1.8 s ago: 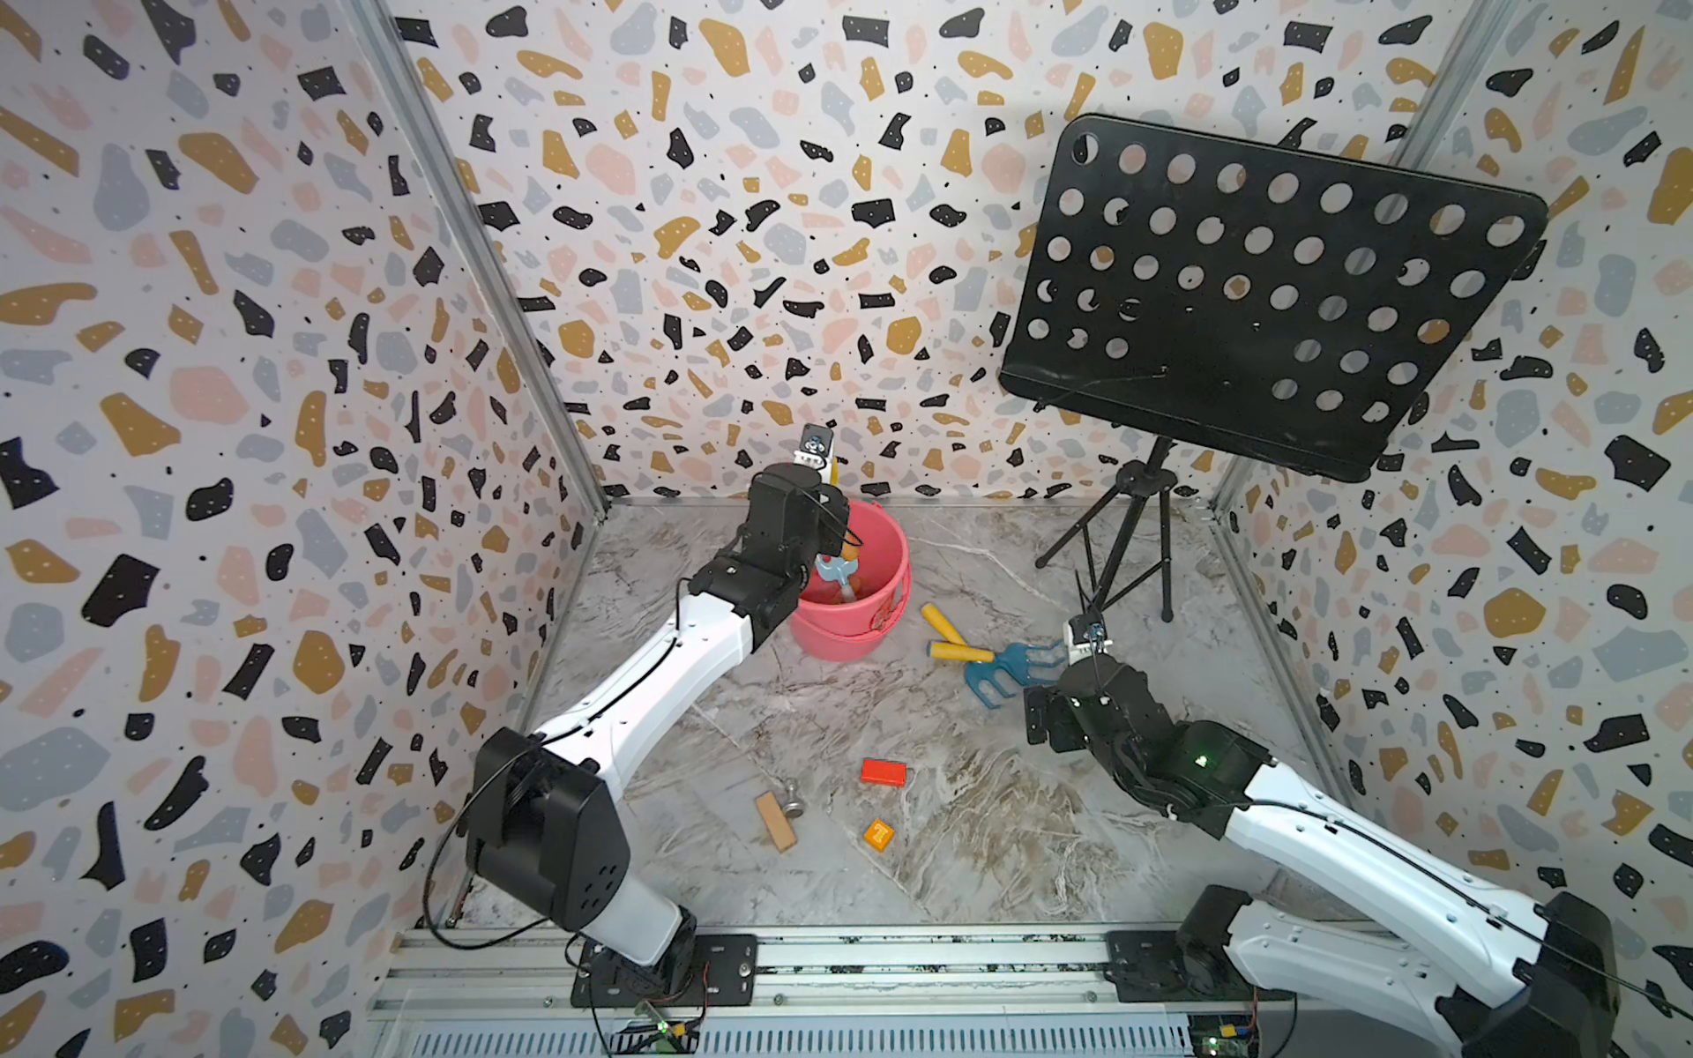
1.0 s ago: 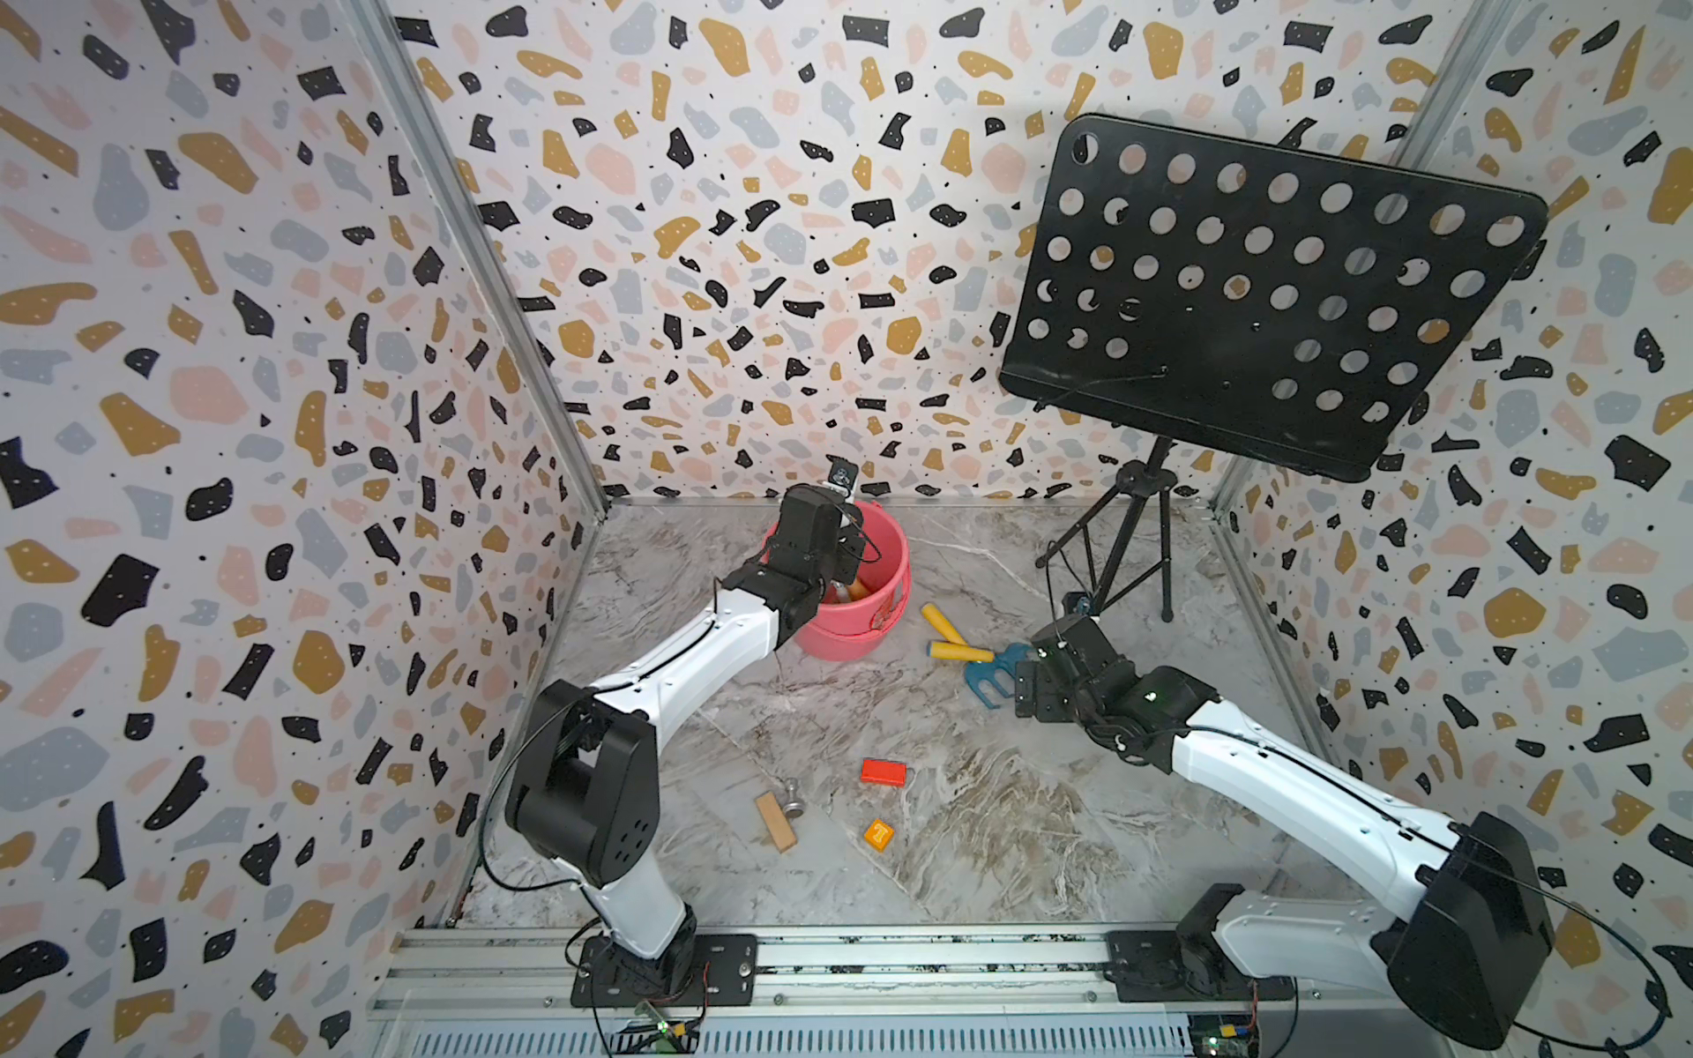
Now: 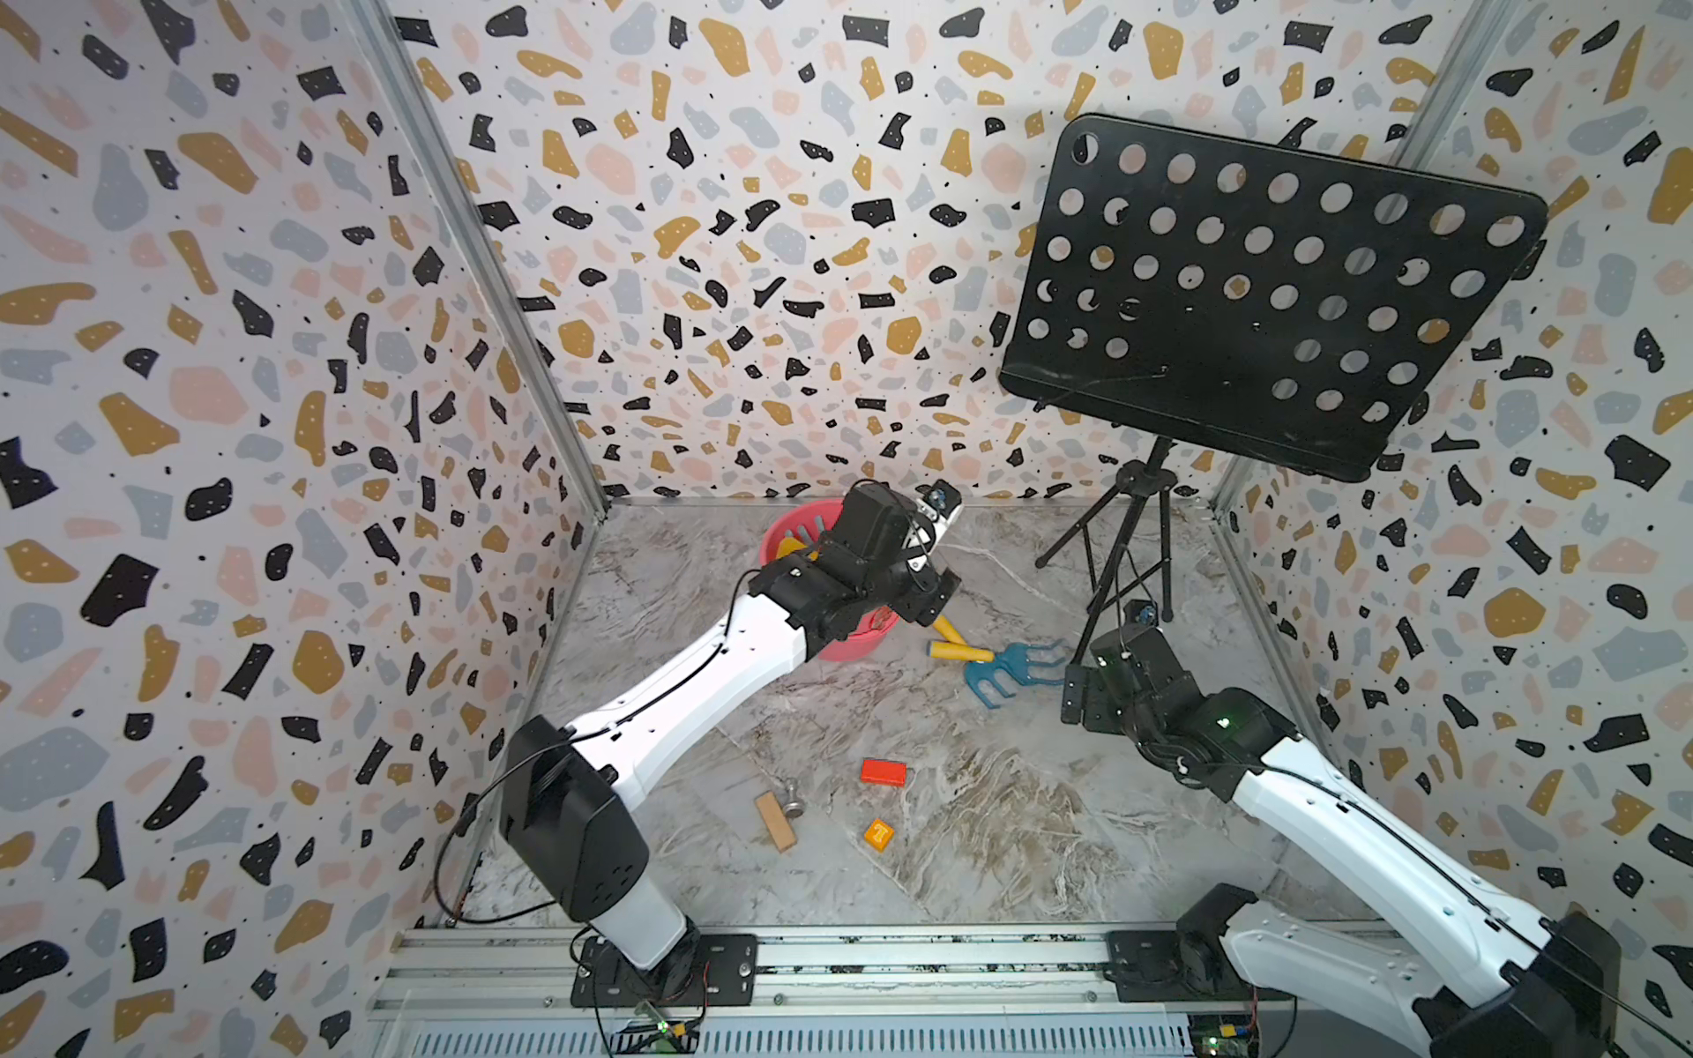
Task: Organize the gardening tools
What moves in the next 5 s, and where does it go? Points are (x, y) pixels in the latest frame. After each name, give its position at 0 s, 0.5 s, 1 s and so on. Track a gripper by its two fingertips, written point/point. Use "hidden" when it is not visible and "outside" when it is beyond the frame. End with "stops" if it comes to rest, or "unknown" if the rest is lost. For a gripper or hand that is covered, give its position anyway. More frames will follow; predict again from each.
blue rake with yellow handle: (997, 656) (997, 656) (997, 656) (997, 656) (997, 656) (1000, 656) (997, 658) (997, 648) (992, 622) (967, 611) (951, 614)
robot's left gripper: (904, 540)/(954, 581) (943, 587)/(977, 631) (949, 620)/(972, 658) (951, 628)/(968, 665) (946, 639)/(960, 671) (944, 651)/(956, 678) (940, 672)/(946, 686) (935, 677)/(943, 692) (930, 681)/(942, 694) stops
robot's right gripper: (1072, 682)/(1148, 691) (1112, 684)/(1191, 701) (1119, 687)/(1200, 704) (1118, 688)/(1199, 705) (1113, 690)/(1193, 706) (1111, 691)/(1191, 707) (1113, 692)/(1192, 708) (1113, 692)/(1192, 710) (1055, 678)/(1123, 688) (990, 621)/(1044, 627) (963, 581)/(1006, 586)

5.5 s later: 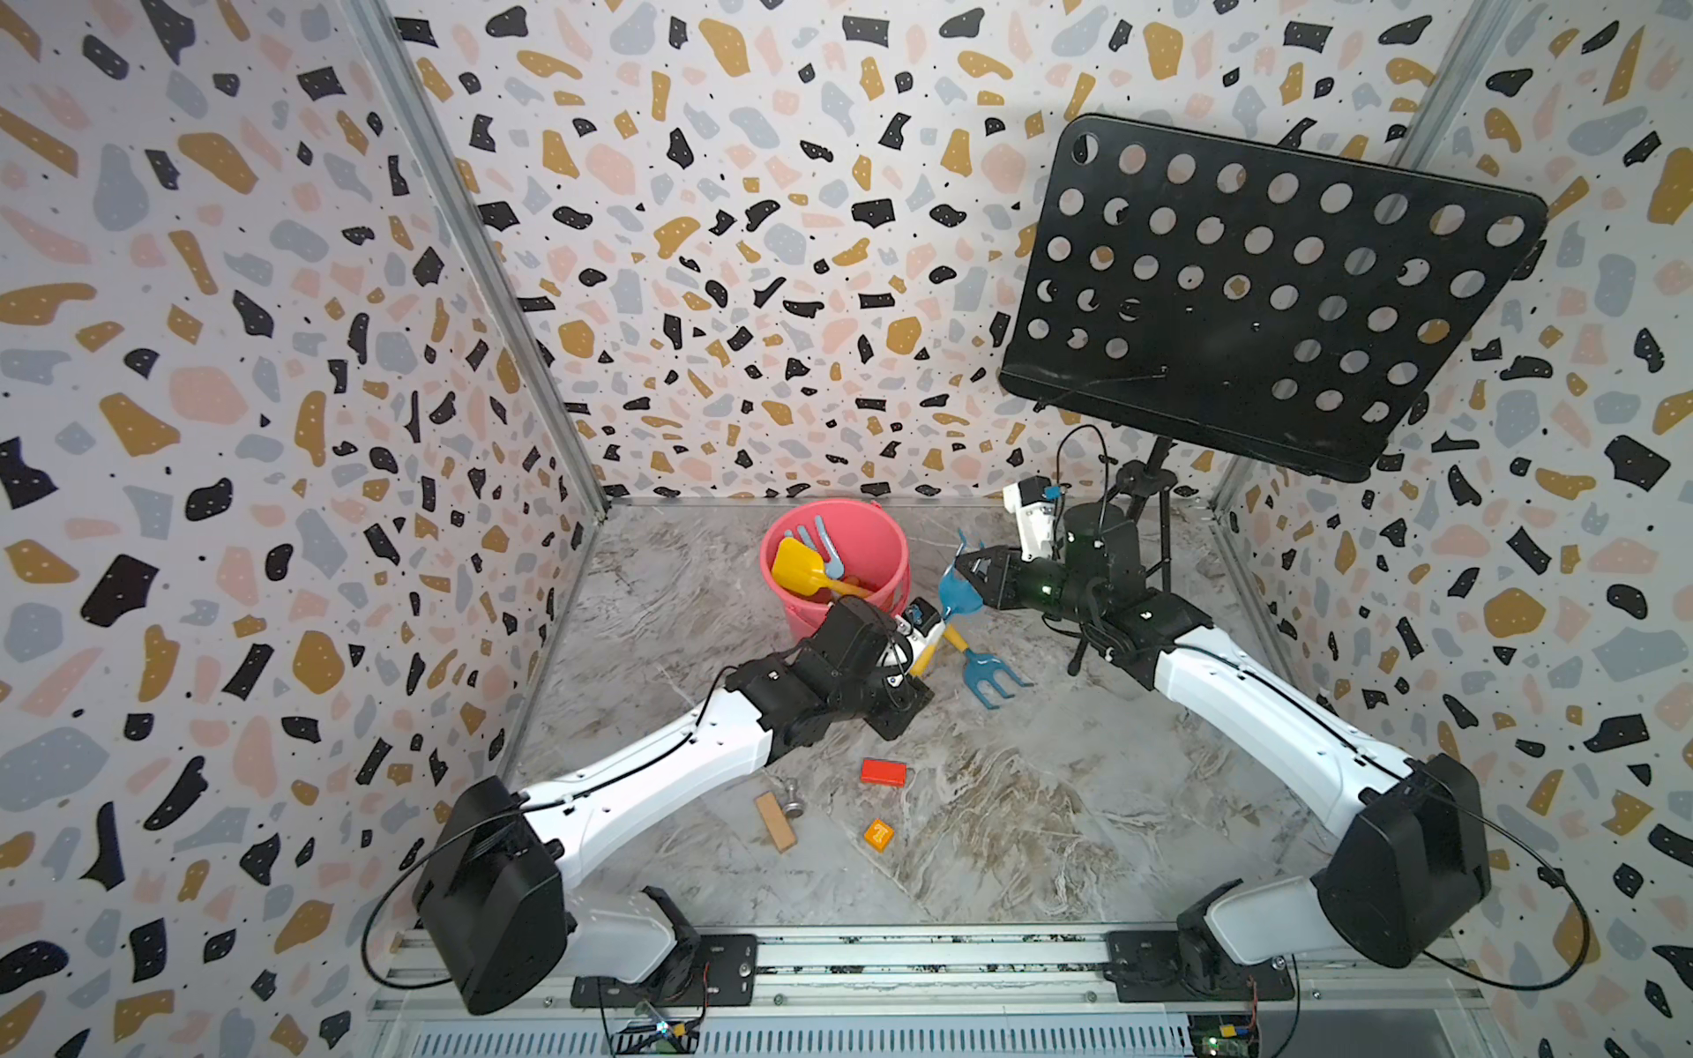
blue rake with yellow handle: (944, 611) (908, 555) (884, 526) (881, 543) (861, 557) stops
blue rake with yellow handle: (976, 656) (976, 656) (976, 656) (976, 656) (976, 656) (976, 656) (976, 656) (976, 656) (976, 656) (976, 681) (972, 711)
robot's left gripper: (906, 675)/(933, 699) (833, 646)/(900, 684) (771, 642)/(849, 662) (755, 643)/(835, 657) (755, 644)/(835, 656) (756, 644)/(835, 657) (760, 646)/(838, 658) (761, 650)/(839, 663) stops
robot's right gripper: (958, 559)/(964, 560) (926, 495)/(932, 493) (875, 453)/(882, 449) (865, 497)/(871, 494) (856, 520)/(887, 502) (907, 511)/(957, 501) (955, 587)/(996, 590) (931, 603)/(967, 607) (915, 595)/(948, 599) (899, 622)/(922, 626) (899, 681)/(922, 683)

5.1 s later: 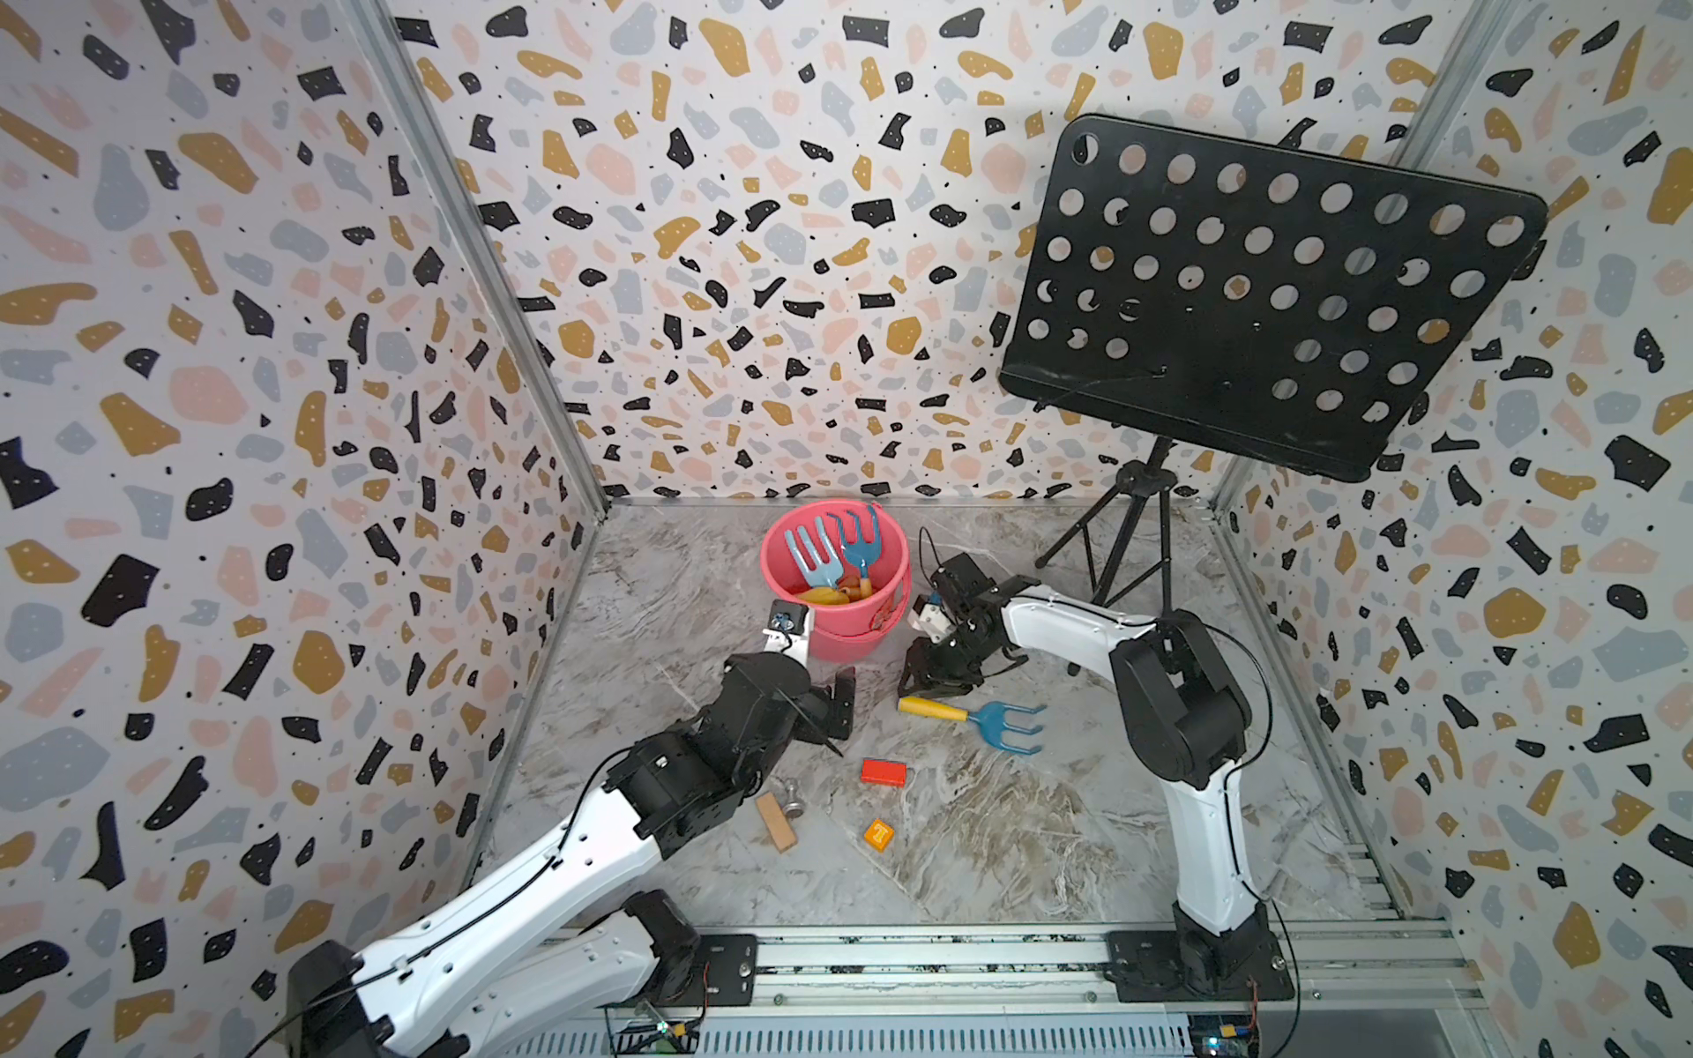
blue rake with yellow handle: (971, 719) (979, 733) (978, 733) (974, 736) (982, 743) (989, 735) (987, 732) (972, 705) (958, 653) stops
robot's left gripper: (776, 657)/(852, 672) (816, 662)/(885, 690) (831, 682)/(899, 709) (829, 682)/(897, 705) (826, 679)/(895, 701) (822, 675)/(893, 694) (814, 668)/(886, 684) (822, 672)/(893, 684) (859, 645)/(927, 653) (902, 605)/(950, 608) (930, 589)/(943, 590)
robot's right gripper: (898, 692)/(921, 695) (915, 739)/(946, 741) (962, 744)/(1025, 740) (949, 755)/(1014, 749) (963, 769)/(1011, 762) (1000, 797)/(1025, 793) (1008, 793)/(1021, 789) (991, 766)/(1005, 760) (965, 728)/(978, 721) stops

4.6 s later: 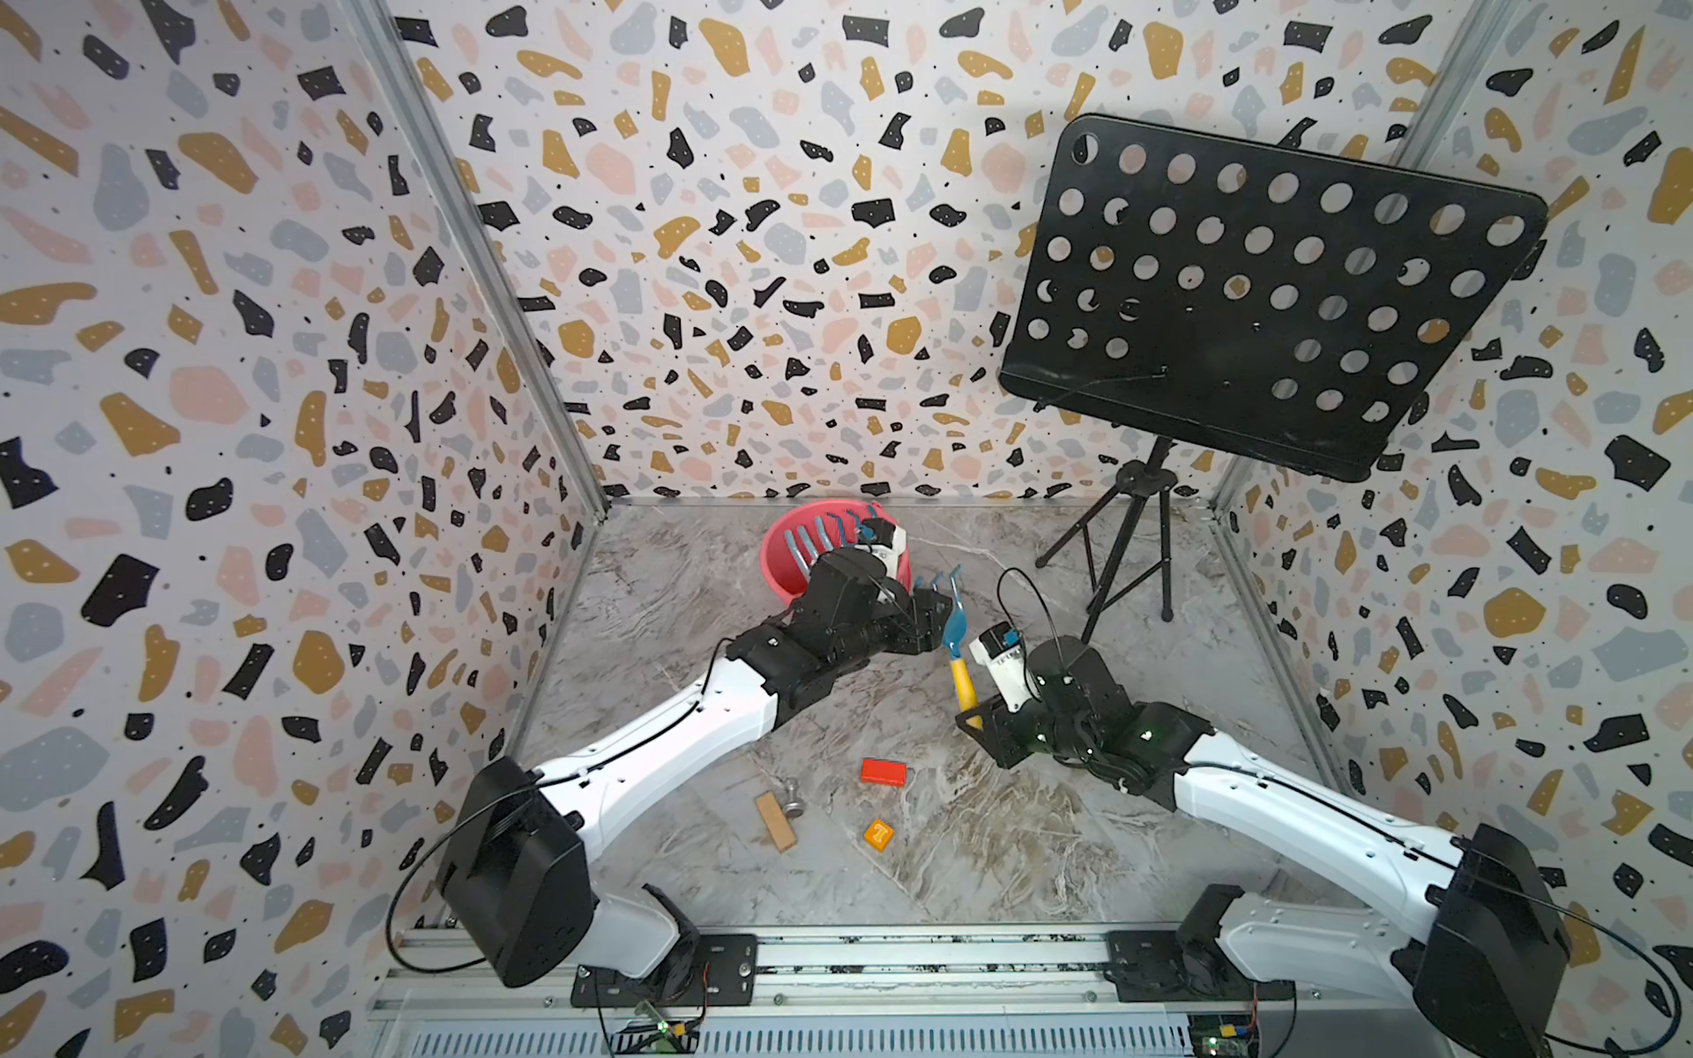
blue rake with yellow handle: (958, 643) (954, 641) (941, 619) (882, 544) (834, 515) (831, 544) (834, 559) stops
robot's left gripper: (906, 602)/(951, 604) (933, 588)/(941, 589) (925, 570)/(931, 571) (852, 485)/(859, 487) (810, 461)/(817, 462) (816, 485)/(822, 487) (811, 518)/(848, 528) (787, 494)/(855, 511) (713, 474)/(792, 481) (627, 528)/(708, 511) (615, 615)/(689, 592)
robot's right gripper: (958, 720)/(971, 713) (957, 719)/(970, 712) (945, 711)/(986, 687) (974, 689)/(1034, 661) (1011, 683)/(1079, 655) (1045, 678)/(1119, 656) (1083, 682)/(1164, 667) (1097, 680)/(1180, 666) (1114, 667)/(1201, 656) (1130, 661)/(1215, 656) (1124, 653)/(1204, 649)

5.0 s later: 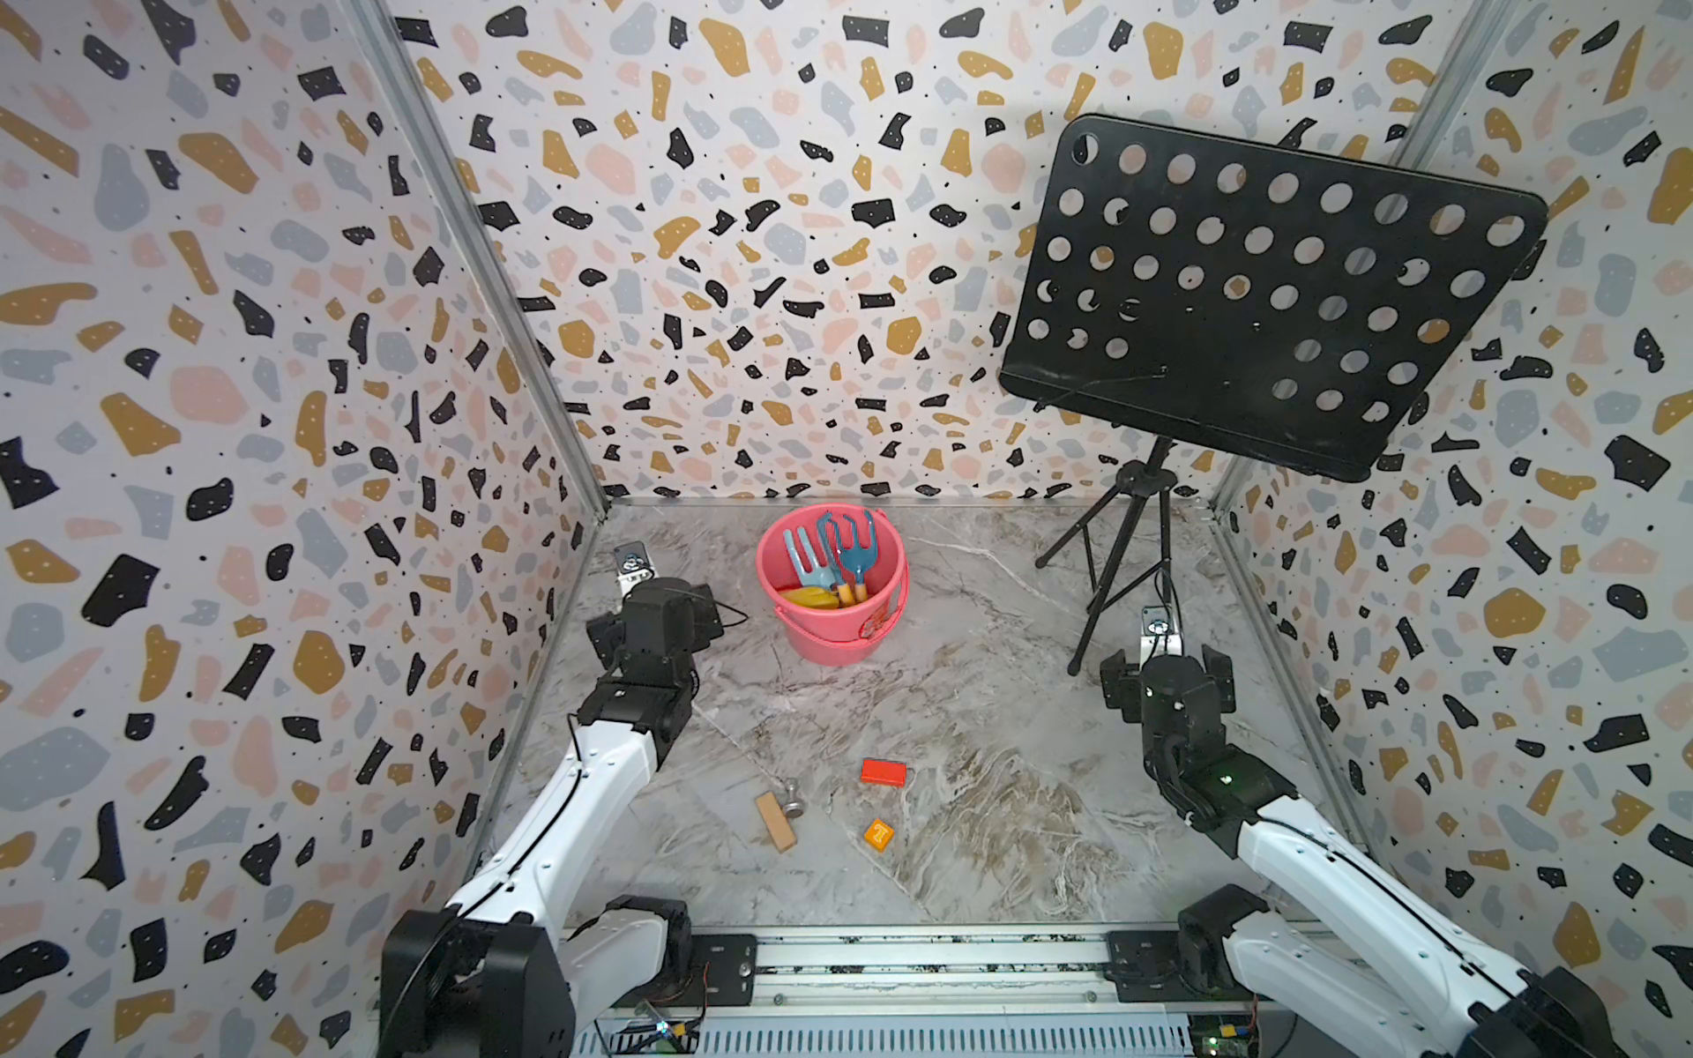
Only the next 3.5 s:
robot's left gripper: (615, 615)/(689, 592) (624, 642)/(697, 622) (650, 639)/(720, 626) (649, 634)/(720, 625) (656, 656)/(727, 652) (692, 669)/(756, 675) (695, 657)/(758, 664) unknown

